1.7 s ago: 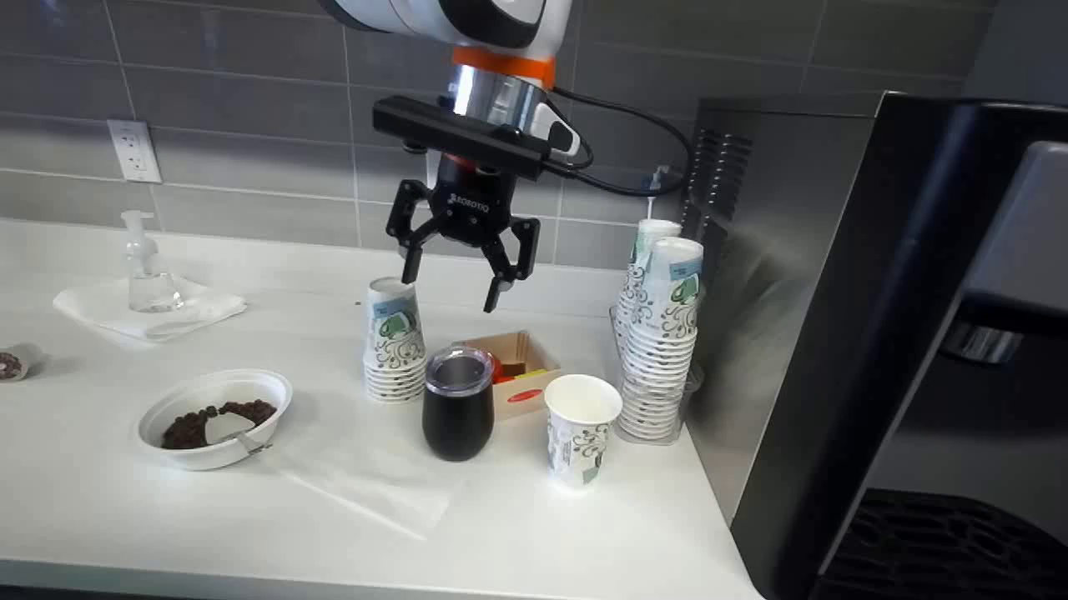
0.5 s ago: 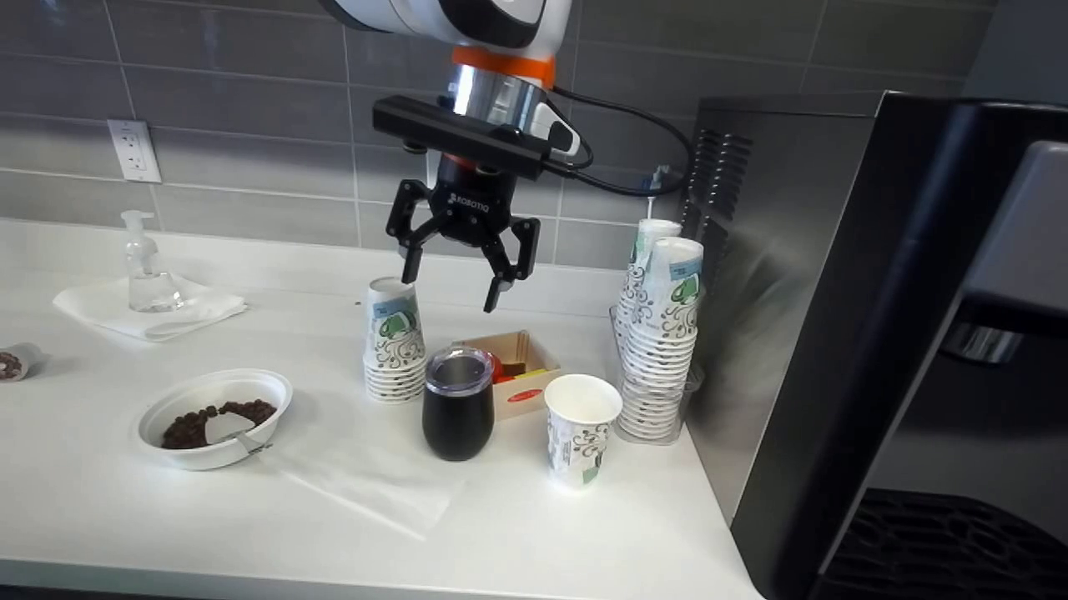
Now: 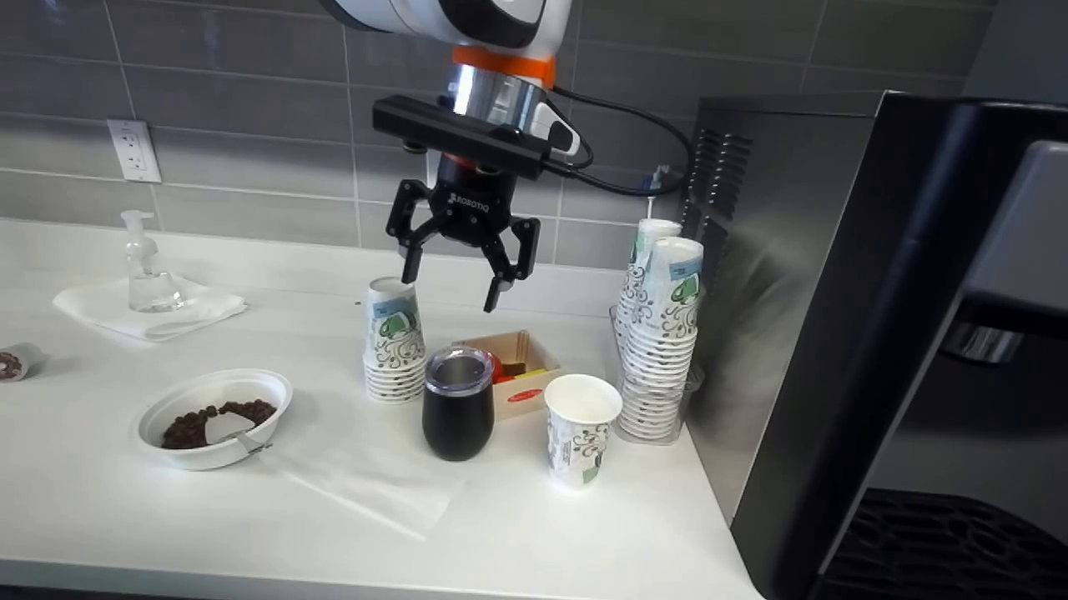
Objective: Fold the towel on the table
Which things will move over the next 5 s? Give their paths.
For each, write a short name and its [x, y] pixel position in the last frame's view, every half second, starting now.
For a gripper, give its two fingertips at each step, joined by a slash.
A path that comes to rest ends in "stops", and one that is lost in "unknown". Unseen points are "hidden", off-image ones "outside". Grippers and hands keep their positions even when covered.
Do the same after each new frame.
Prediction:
black tumbler with lid: [457, 405] [457, 405] [457, 405] [460, 405] [469, 403] [469, 401] [461, 403] [453, 406] [469, 400] [494, 397] [511, 393]
small wooden box of colorful items: [507, 373] [507, 373] [507, 373] [508, 373] [513, 371] [514, 370] [514, 369] [514, 368] [516, 361] stops
gripper: [488, 311]/[413, 286] [484, 339]/[409, 312] [486, 401]/[416, 364] [491, 428]/[434, 384] [493, 442]/[441, 396] [485, 436]/[433, 392] [466, 438]/[411, 396] [470, 448]/[416, 403] [483, 442]/[433, 395] [498, 427]/[452, 383] [501, 424]/[458, 383]

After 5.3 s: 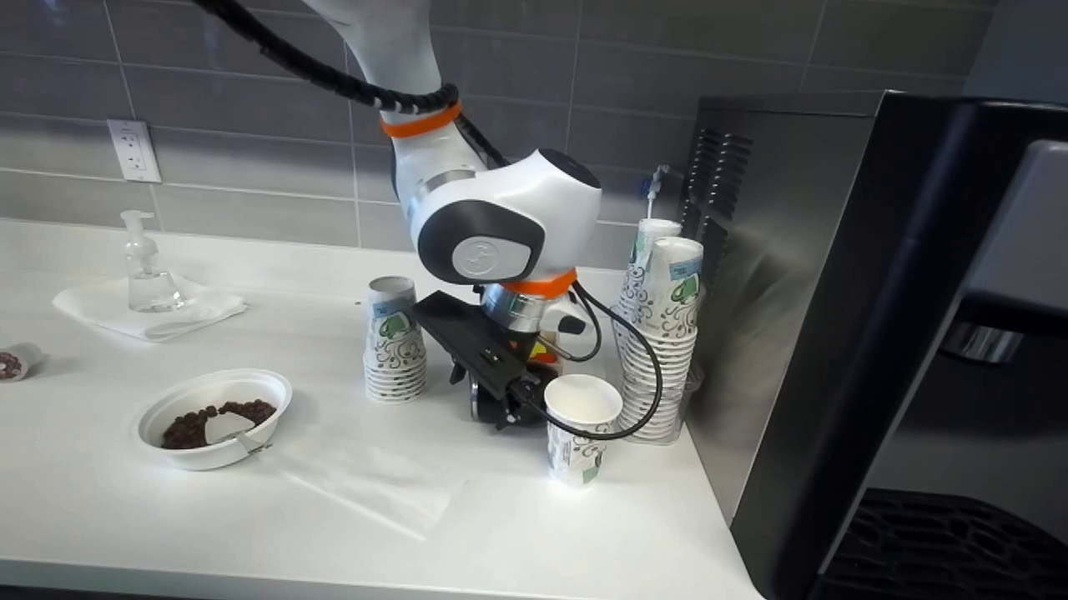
white paper towel: [367, 475] [367, 475] [367, 475] [367, 475] [367, 475] [367, 475] [362, 468] [375, 470] [418, 485] [423, 495] [387, 495]
gripper: [499, 427]/[456, 386] [487, 447]/[442, 403] [479, 475]/[433, 426] [462, 488]/[417, 441] [468, 508]/[420, 462] [461, 507]/[431, 479] [447, 487]/[446, 486] [462, 487]/[461, 486] [512, 494]/[512, 493] [519, 484]/[518, 484] [470, 466]/[469, 466]

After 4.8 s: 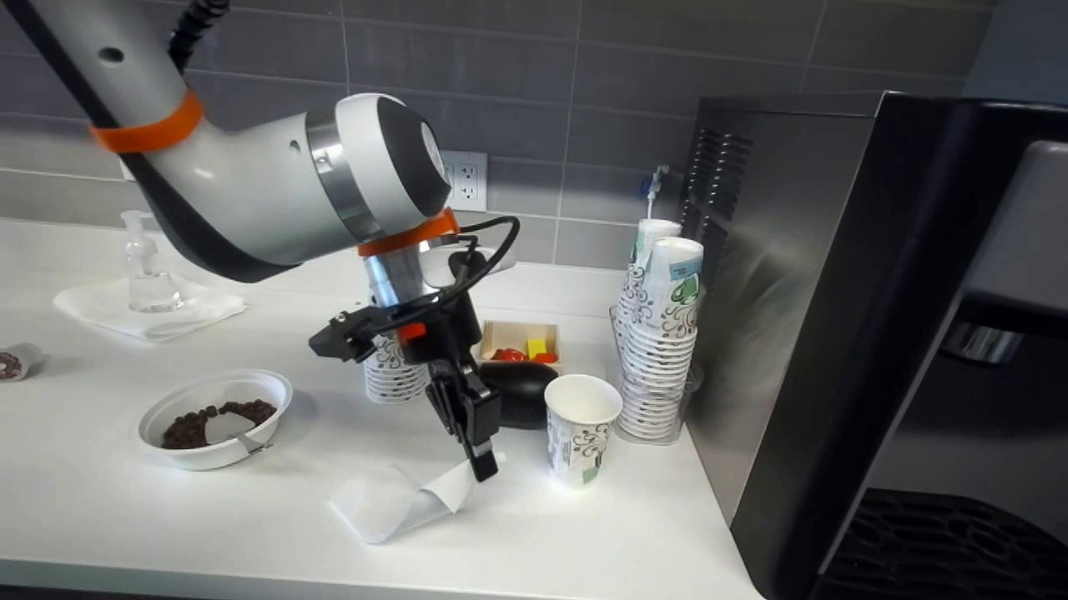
white paper towel: [406, 497] [361, 493] [340, 482] [375, 452] [406, 429] [406, 448] [380, 474] [351, 462] [363, 467] [377, 474] [381, 482]
gripper: [489, 474]/[488, 474] [447, 459]/[447, 459] [430, 436]/[429, 436] [458, 390]/[458, 389] [481, 375]/[480, 374] [461, 403]/[461, 403] [429, 433]/[428, 433] [410, 432]/[410, 432] [407, 421]/[407, 421] [436, 419]/[435, 419] [424, 429]/[424, 429]

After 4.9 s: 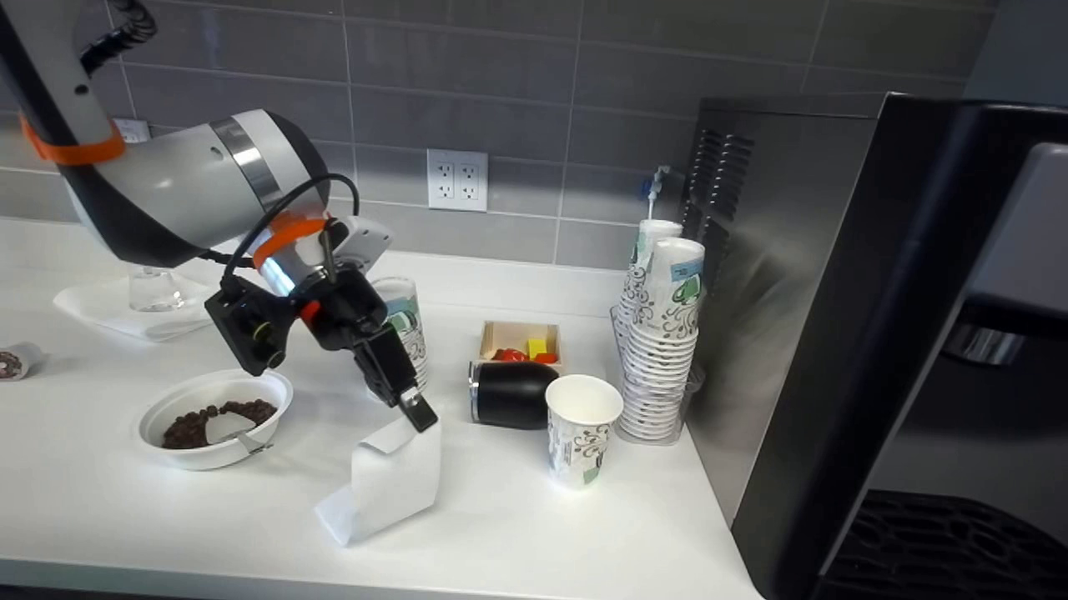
white paper towel: [385, 482] [368, 482] [351, 482] [345, 481] [342, 480] [343, 478] [344, 477] [343, 469] [342, 455] [347, 454] [356, 462]
gripper: [432, 424]/[432, 424] [402, 444]/[402, 444] [382, 442]/[381, 442] [374, 442]/[374, 442] [372, 447]/[371, 447] [372, 448]/[372, 447] [375, 448]/[374, 448] [379, 443]/[378, 443] [371, 428]/[370, 428] [375, 429]/[374, 429] [382, 437]/[371, 427]

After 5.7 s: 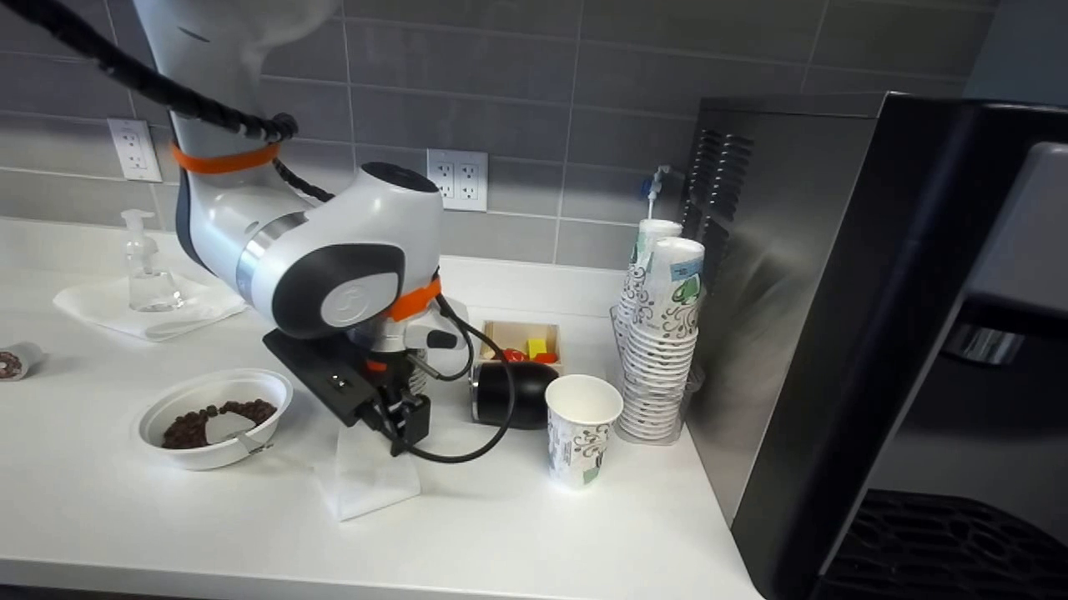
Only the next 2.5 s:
gripper: [397, 452]/[354, 414] [400, 453]/[357, 414] [416, 435]/[374, 396] [425, 421]/[382, 384] [429, 424]/[383, 388] [438, 420]/[387, 385]

